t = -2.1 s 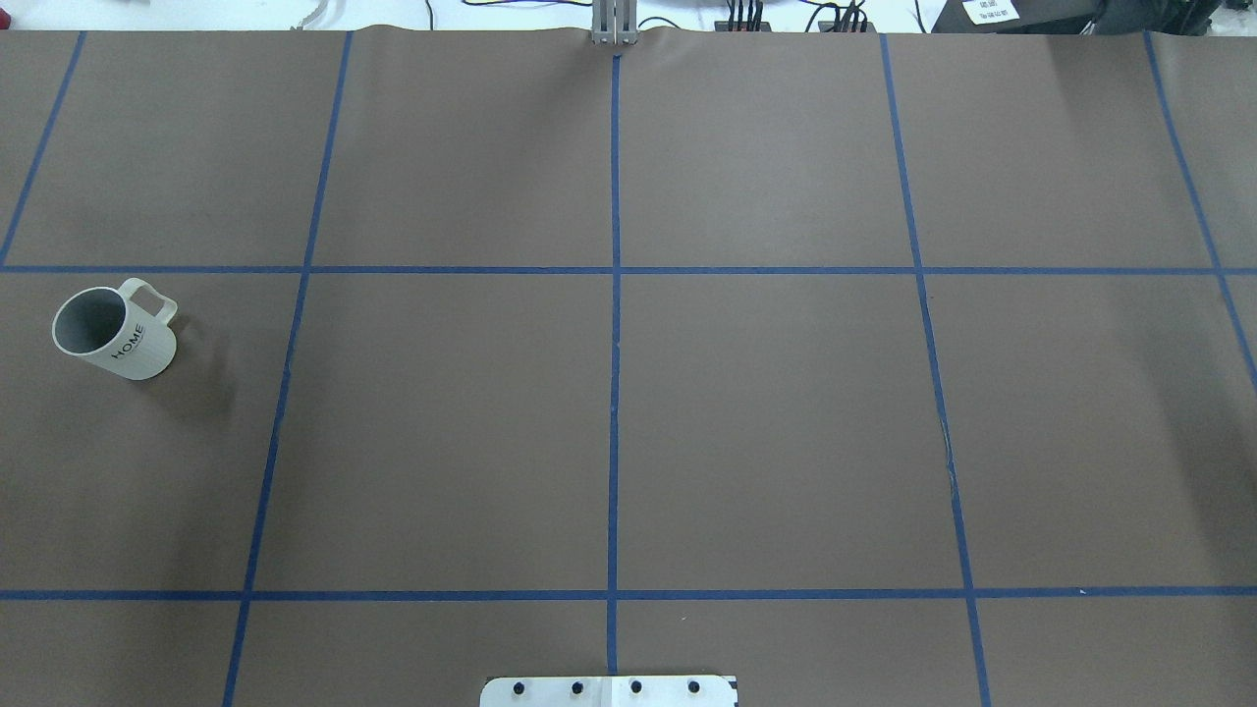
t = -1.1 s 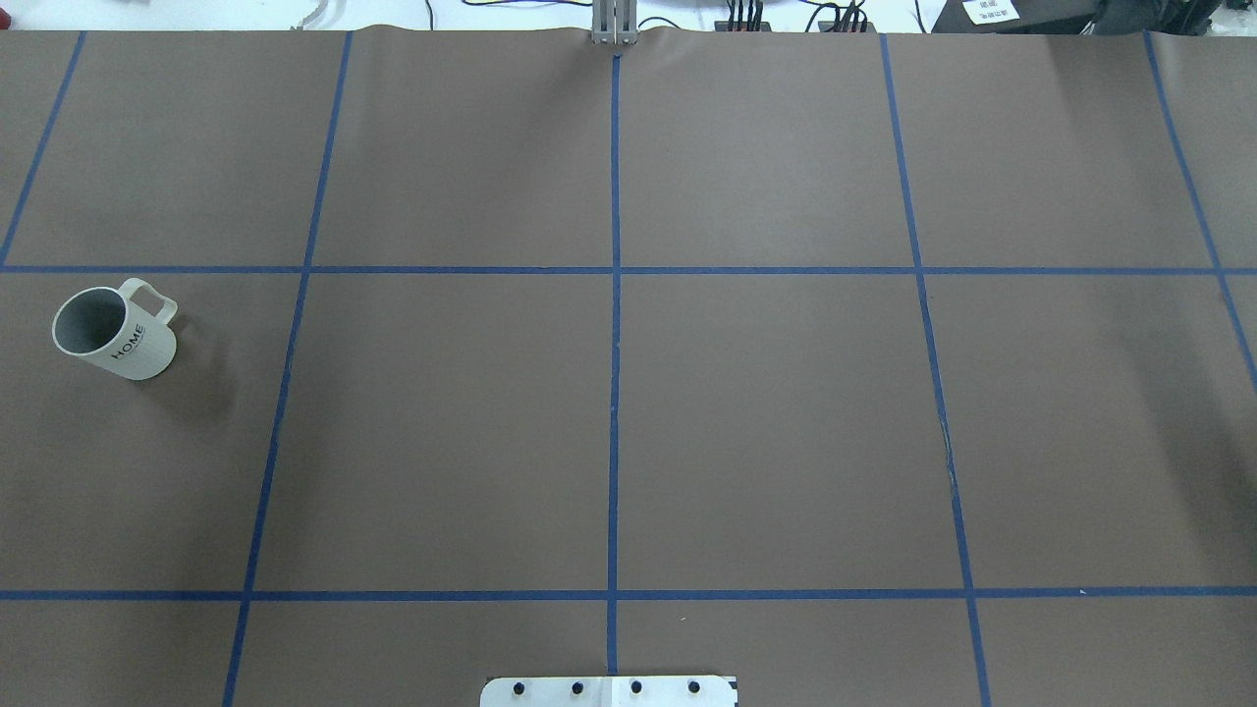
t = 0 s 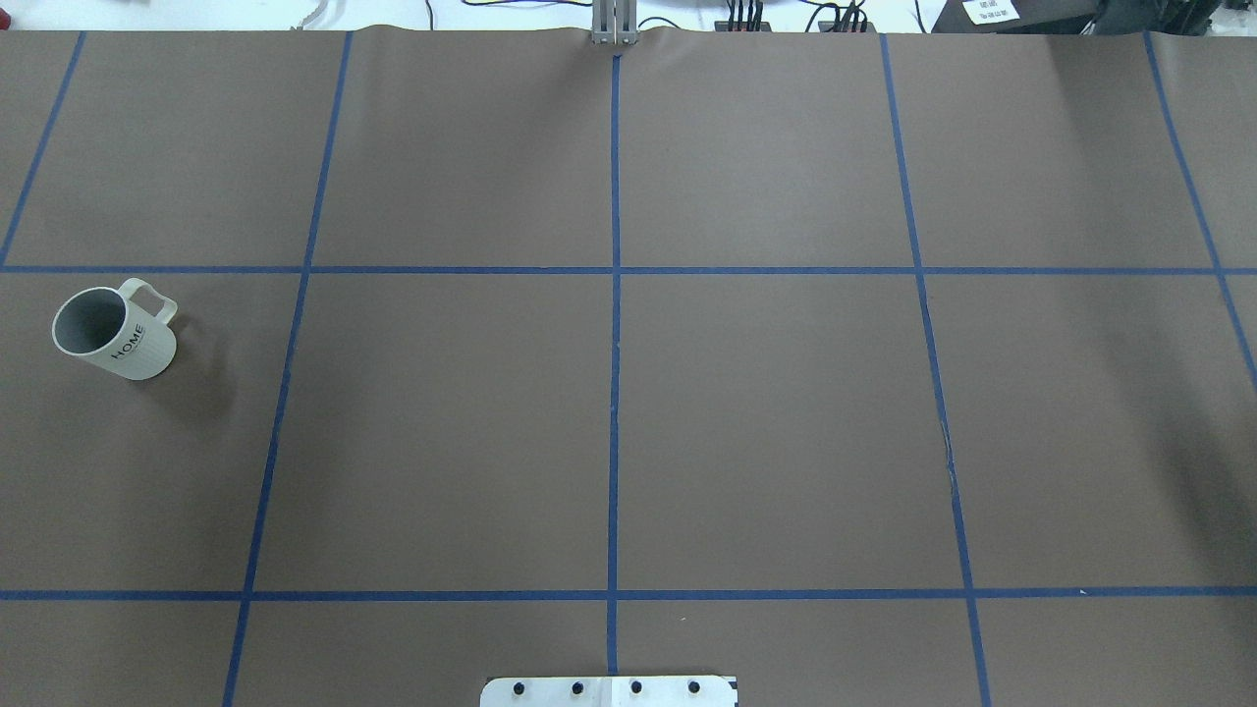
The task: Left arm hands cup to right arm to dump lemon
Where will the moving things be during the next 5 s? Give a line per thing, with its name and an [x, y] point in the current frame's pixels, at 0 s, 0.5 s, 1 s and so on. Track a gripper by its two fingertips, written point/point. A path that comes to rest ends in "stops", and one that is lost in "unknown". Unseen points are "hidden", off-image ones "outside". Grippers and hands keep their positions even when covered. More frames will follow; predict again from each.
white HOME mug: [118, 330] [118, 330] [118, 330] [118, 330] [118, 330] [118, 330] [126, 331] [146, 276] [178, 189] [253, 114] [352, 83]
robot's left gripper: outside outside outside/[35, 287] [7, 306]/[81, 312] [37, 318]/[93, 324] [65, 318]/[93, 321] [82, 320]/[85, 320] [87, 286]/[90, 286] [130, 179]/[132, 179] [192, 109]/[195, 108] [309, 86]/[312, 84]
robot's right gripper: outside outside [1214, 218]/outside [1208, 219]/outside [1209, 221]/outside [1209, 220]/outside [1209, 220]/outside [1189, 195]/[1250, 154] [1122, 127]/[1177, 81] [948, 97]/[1007, 46] [756, 109]/[824, 57]

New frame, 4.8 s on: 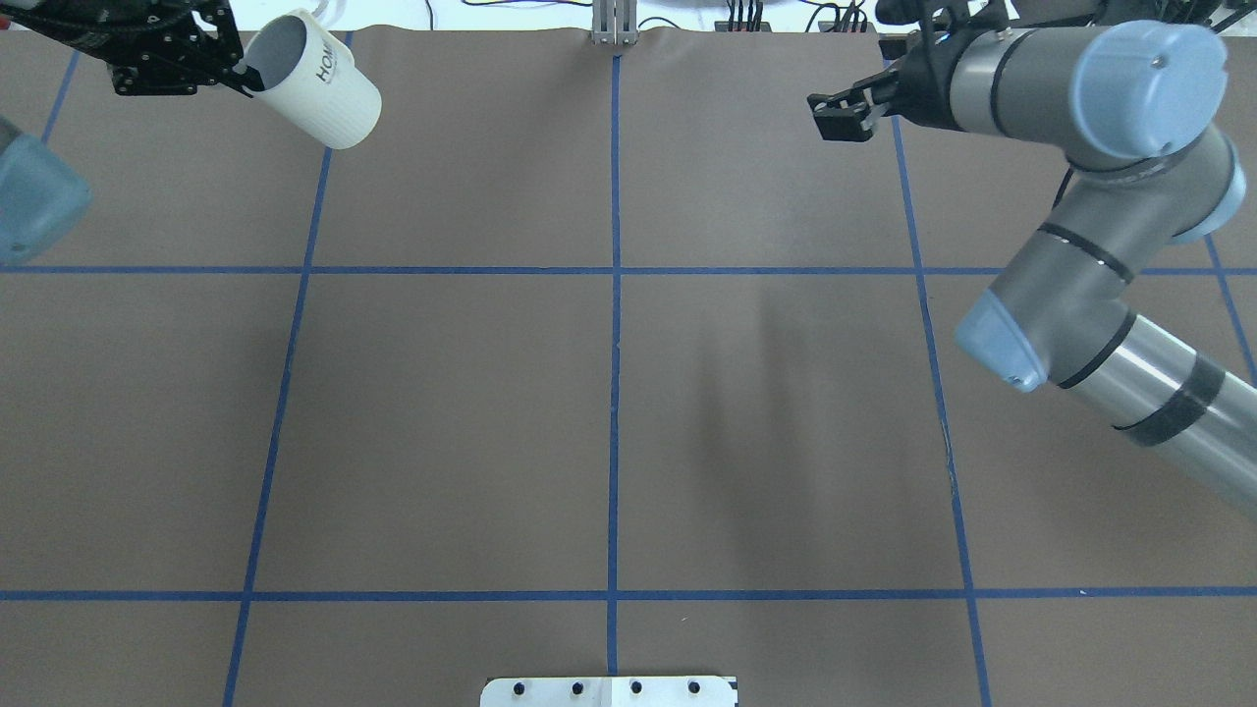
white HOME mug: [312, 81] [426, 88] [484, 105] [536, 124] [586, 158] [596, 168] [607, 176] [612, 180] [616, 185] [620, 189] [626, 192]
robot's left gripper: [261, 89]/[264, 87] [383, 101]/[385, 99] [467, 136]/[469, 133] [503, 148]/[505, 146] [539, 175]/[541, 173] [543, 182]/[545, 180] [554, 192]/[556, 190] [560, 197]/[562, 195] [565, 204]/[567, 202] [573, 214]/[575, 212] [574, 218]/[576, 216]
robot's right gripper: [813, 105]/[878, 52] [695, 133]/[767, 84] [625, 175]/[688, 114] [600, 209]/[656, 141] [585, 236]/[643, 169] [589, 236]/[647, 170] stops

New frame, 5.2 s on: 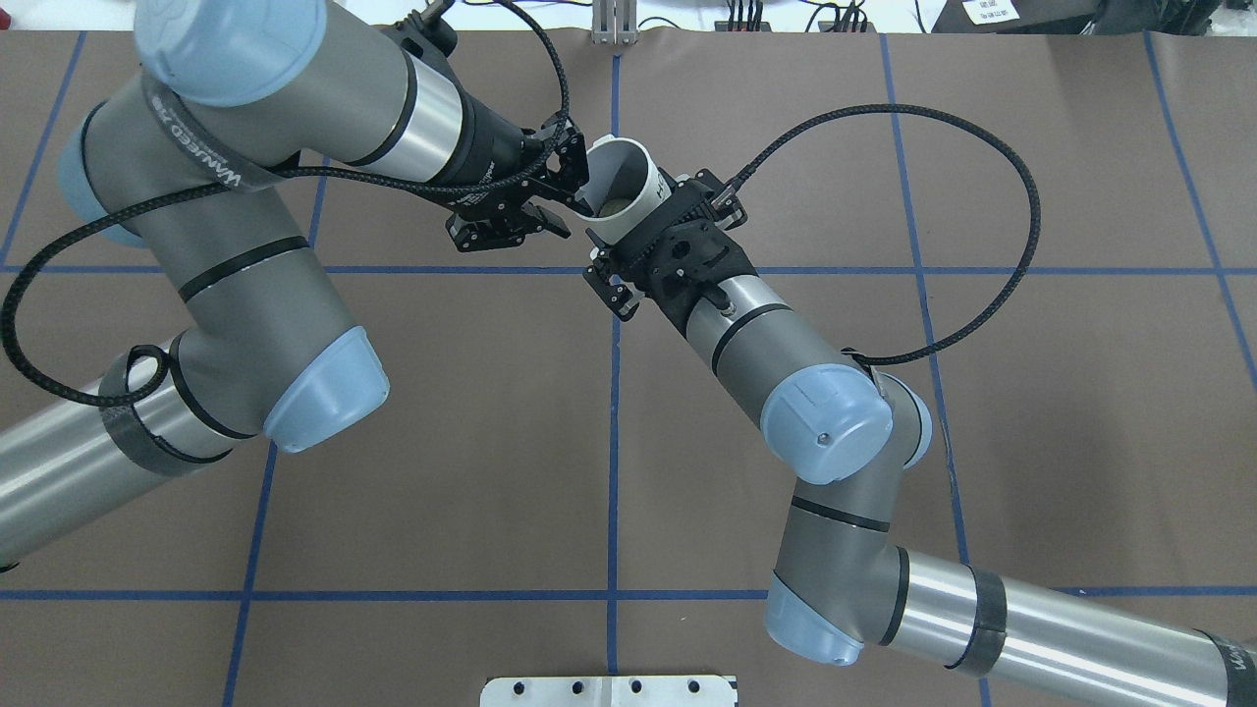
white HOME mug: [631, 194] [640, 190] [688, 153] [745, 127] [868, 131] [1008, 169] [1135, 226] [1173, 245] hidden hidden hidden
robot's left gripper: [570, 222]/[580, 213] [488, 200]/[562, 141] [338, 166]/[417, 131] [180, 173]/[257, 172] [22, 162]/[97, 182] outside/[30, 176] outside/[21, 172] stops
robot's right gripper: [596, 233]/[656, 180] [606, 234]/[668, 186] [648, 194]/[715, 159] [711, 155]/[781, 126] [819, 159]/[894, 139] [937, 188]/[1013, 173] [1080, 245]/[1147, 233] [1224, 295]/outside outside outside outside

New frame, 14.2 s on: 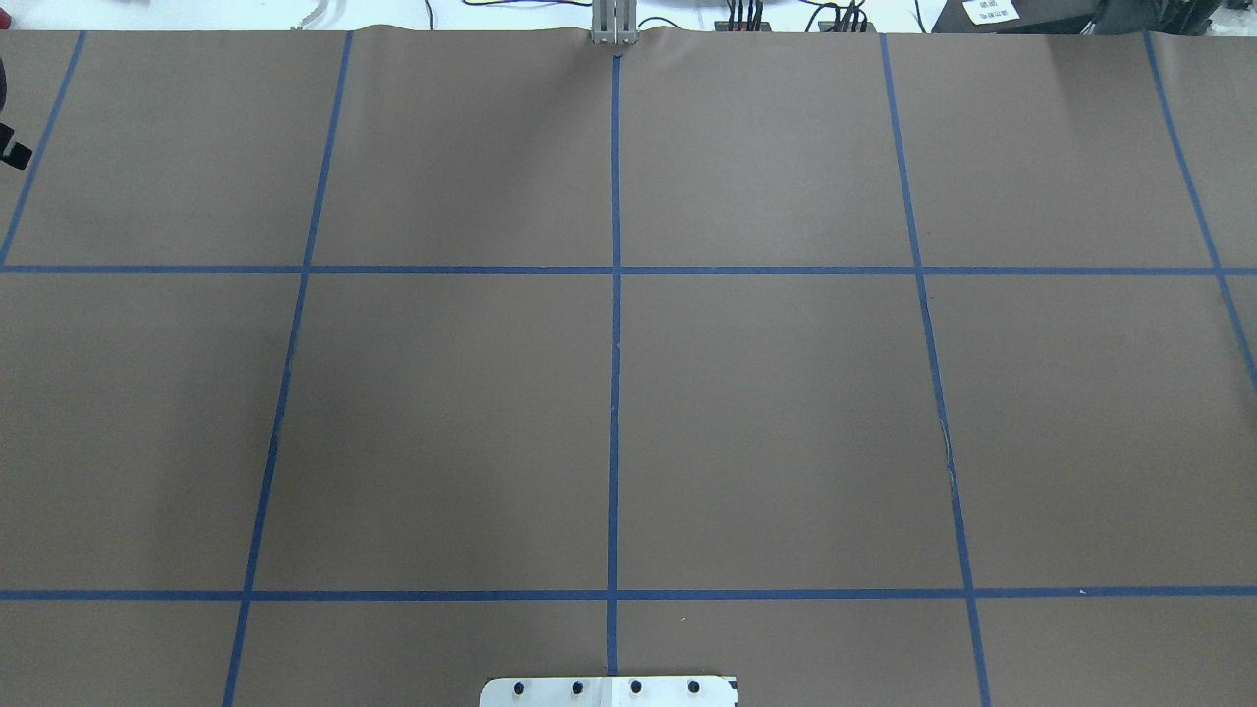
white HOME mug: hidden hidden hidden [1017, 96] [902, 114] [782, 133] [717, 145] [671, 157] [645, 163] stops
robot's left gripper: outside/[31, 165] outside/[30, 167] outside/[29, 172] outside/[45, 157] [106, 115]/[180, 122] [280, 107]/[356, 89] [390, 112]/[467, 80] [469, 127]/[542, 85] [532, 168]/[599, 125] [567, 175]/[604, 152] [583, 186]/[614, 167]
robot's right gripper: outside outside [1192, 177]/outside [976, 132]/[1041, 97] [808, 165]/[867, 126] [737, 172]/[796, 135] [686, 173]/[745, 136] [644, 191]/[700, 148] [620, 197]/[677, 154] [611, 195]/[669, 152] [609, 197]/[667, 154]

